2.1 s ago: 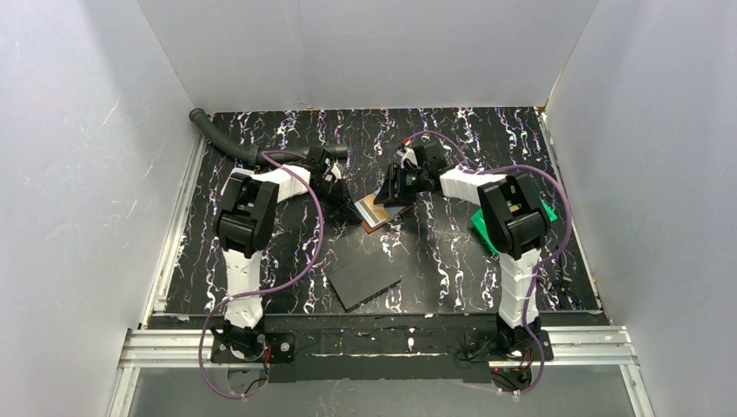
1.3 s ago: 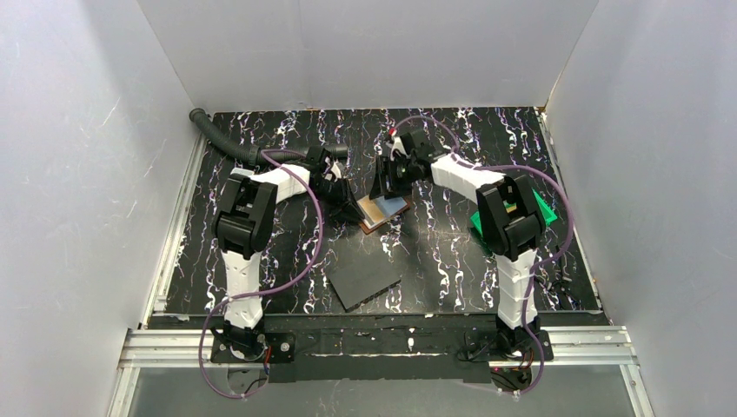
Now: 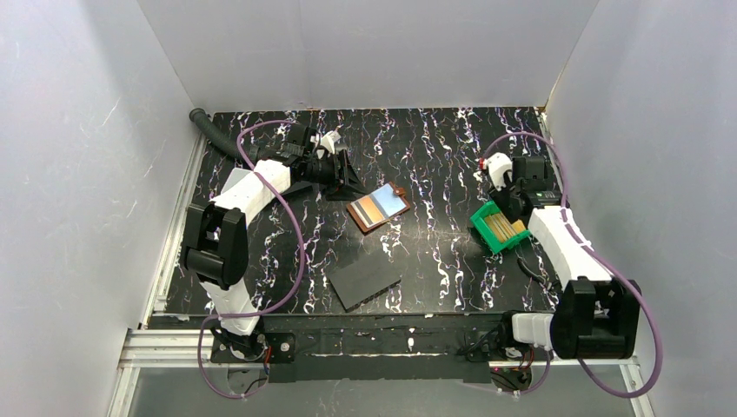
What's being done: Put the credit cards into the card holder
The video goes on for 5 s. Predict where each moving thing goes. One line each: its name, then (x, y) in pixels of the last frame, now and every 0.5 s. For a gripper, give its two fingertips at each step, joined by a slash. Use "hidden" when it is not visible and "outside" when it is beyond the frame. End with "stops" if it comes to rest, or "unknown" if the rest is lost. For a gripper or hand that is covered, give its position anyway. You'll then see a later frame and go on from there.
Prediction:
robot's right gripper: (512, 211)/(525, 202) (501, 230)/(515, 218) (508, 222)/(514, 216) (512, 204)/(512, 204) (506, 208)/(506, 208) (512, 204)/(512, 204) (504, 210)/(505, 210) (505, 212)/(505, 212) (506, 209)/(506, 209) (501, 213)/(501, 213) (497, 215)/(501, 213)

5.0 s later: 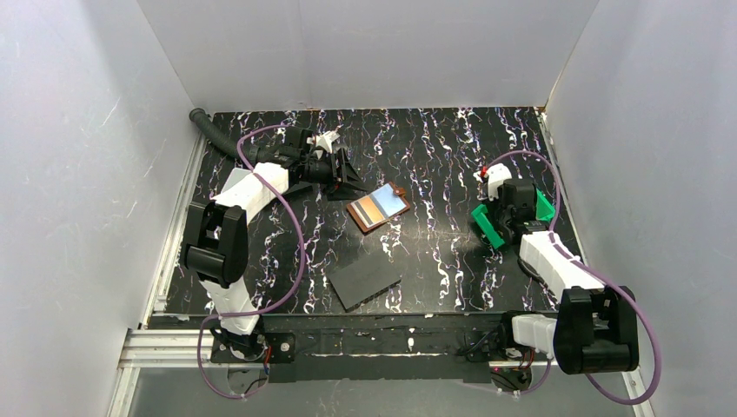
green plastic bin: (512, 217) (510, 218) (508, 220) (506, 221) (506, 222) (507, 222) (506, 223) (506, 223) (501, 224) (485, 232) (485, 232)
robot's right gripper: (499, 214)/(499, 214) (497, 216)/(505, 213) (494, 227)/(513, 217) (484, 223)/(503, 214) (492, 219)/(494, 218) (490, 223)/(518, 216) (481, 226)/(509, 218) (492, 222)/(513, 216) (472, 234)/(487, 216) (475, 238)/(491, 220) (478, 224)/(491, 214)

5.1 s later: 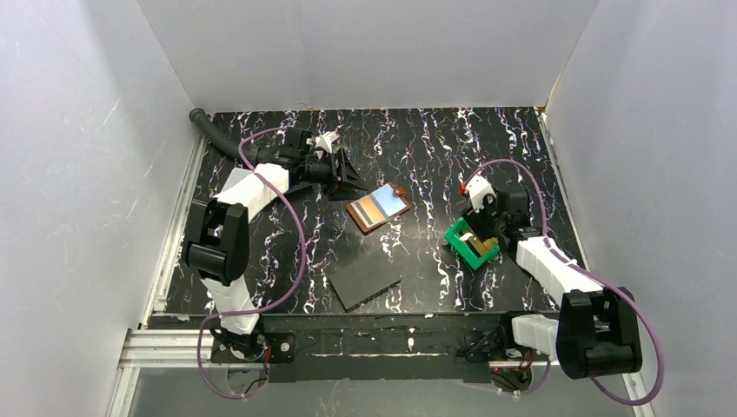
orange credit card with black stripe: (485, 240) (486, 238) (484, 235) (489, 222) (495, 208) (501, 194) (453, 182) (405, 173) (386, 170) (376, 174) (369, 181)
robot's left gripper: (360, 196)/(368, 188) (360, 196)/(368, 188) (360, 196)/(368, 187) (360, 196)/(368, 187) (360, 195)/(368, 187) (360, 194)/(368, 186) (365, 193)/(377, 183) (366, 198)/(374, 182) (376, 181)/(379, 172) (379, 173)/(379, 173) (373, 181)/(373, 180)
robot's right gripper: (477, 225)/(494, 212) (478, 225)/(493, 214) (484, 228)/(496, 219) (487, 222)/(489, 220) (488, 220)/(488, 220) (500, 209)/(500, 209) (498, 176)/(498, 176) (425, 166)/(425, 166) (393, 161)/(393, 161) (390, 163)/(390, 163) (392, 166)/(398, 173)

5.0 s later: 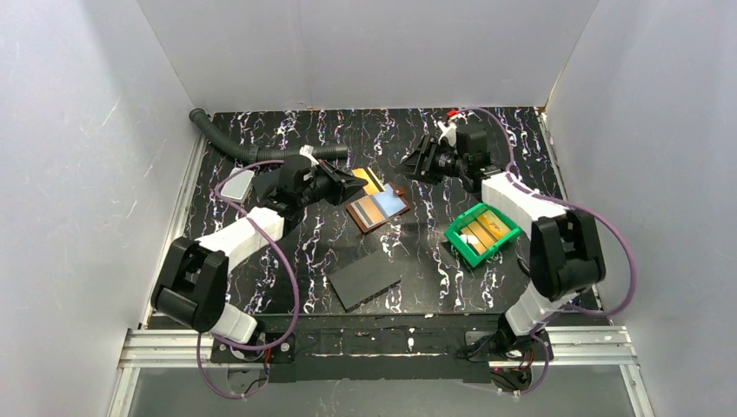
orange credit card with black stripe: (368, 181) (364, 195) (365, 201) (367, 205) stops
robot's left gripper: (366, 182)/(366, 181) (364, 201)/(364, 201) (366, 204)/(367, 203) stops
robot's right gripper: (395, 170)/(405, 175) (394, 198)/(398, 199) stops

